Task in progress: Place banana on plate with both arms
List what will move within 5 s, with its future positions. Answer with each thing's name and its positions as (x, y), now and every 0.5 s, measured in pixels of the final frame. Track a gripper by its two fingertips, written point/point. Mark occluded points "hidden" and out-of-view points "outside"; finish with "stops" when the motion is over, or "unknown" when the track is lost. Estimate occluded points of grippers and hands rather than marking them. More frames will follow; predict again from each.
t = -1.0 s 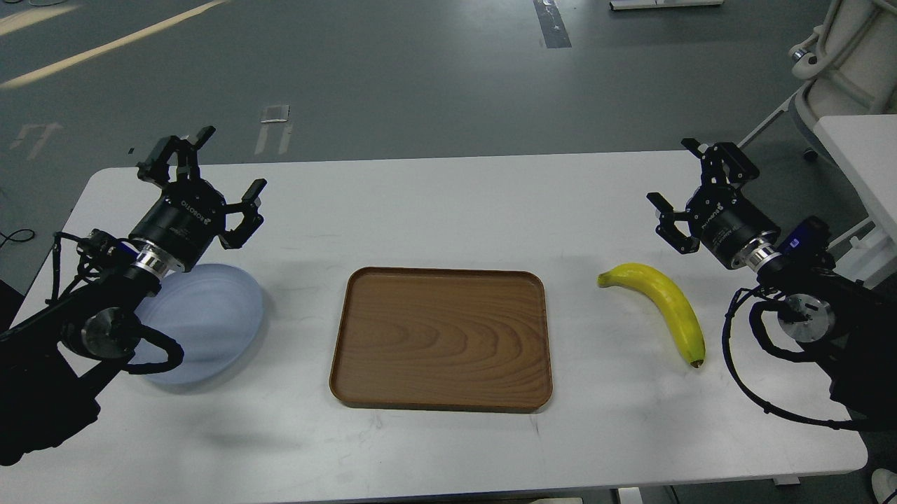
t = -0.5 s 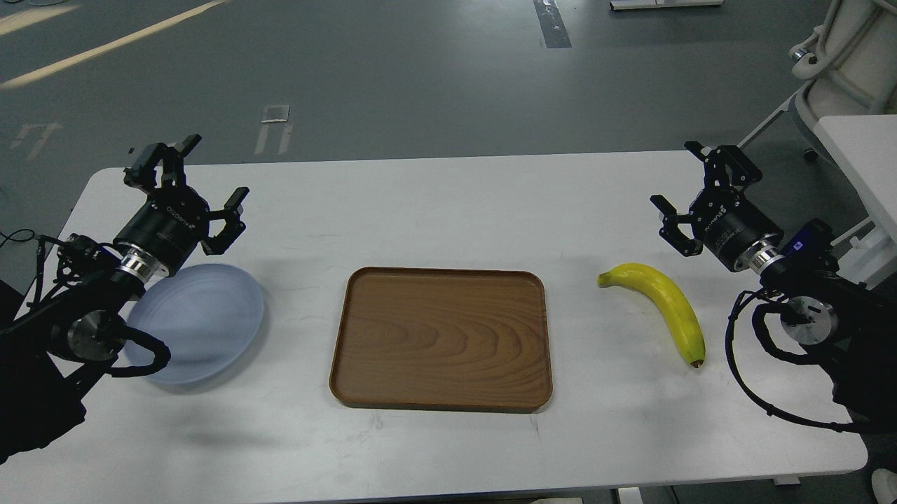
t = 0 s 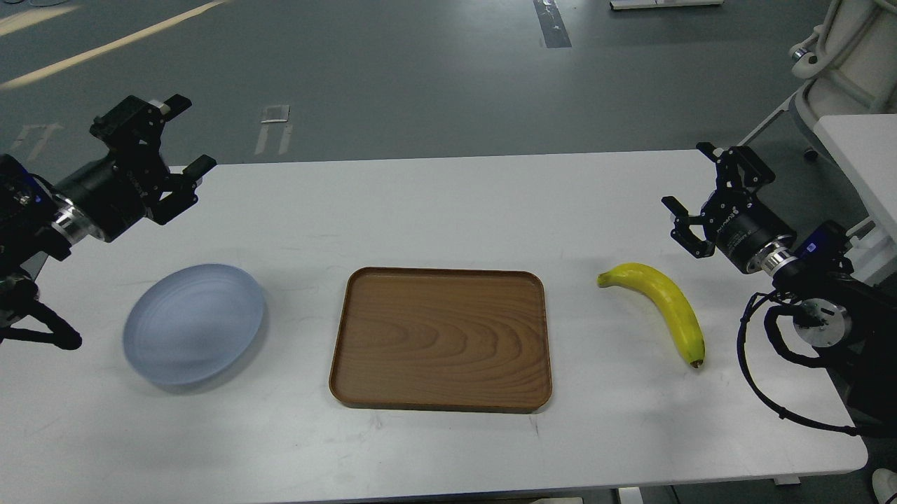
light blue plate: (195, 323) (195, 323) (195, 323) (208, 324) (289, 310) (370, 297) (449, 309) (461, 324) (465, 333) stops
robot's left gripper: (189, 93)/(206, 147) (169, 256)/(120, 247) (153, 311)/(114, 307) (137, 322)/(137, 322) (143, 296)/(143, 296) (271, 231)/(271, 231) (425, 259)/(425, 259) (429, 276)/(429, 276) (449, 279)/(412, 263) (323, 85)/(332, 139) (204, 121)/(240, 172)
robot's right gripper: (705, 144)/(670, 193) (705, 145)/(670, 194) (705, 145)/(670, 194) (706, 144)/(671, 194) (705, 147)/(670, 196) (708, 146)/(673, 195) (719, 145)/(684, 195) (732, 146)/(697, 196) (734, 146)/(699, 196) (743, 143)/(707, 193) (695, 159)/(709, 197)

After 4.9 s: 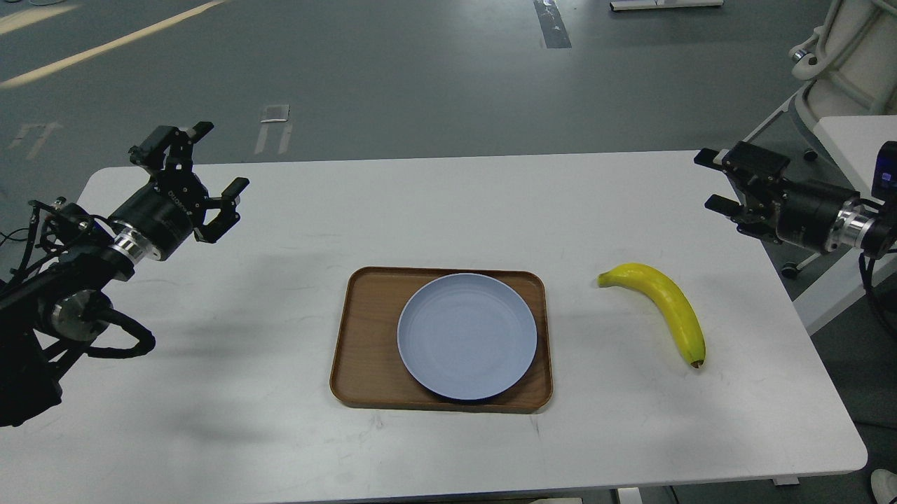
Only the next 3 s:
yellow banana: (664, 302) (664, 302) (658, 280) (651, 257) (601, 237) (531, 274) (472, 314)
robot's right gripper: (710, 146)/(708, 195) (666, 287)/(708, 276) (662, 312)/(684, 304) (679, 305)/(679, 305) (570, 237)/(570, 237) (495, 302)/(496, 301) (477, 321)/(510, 294)

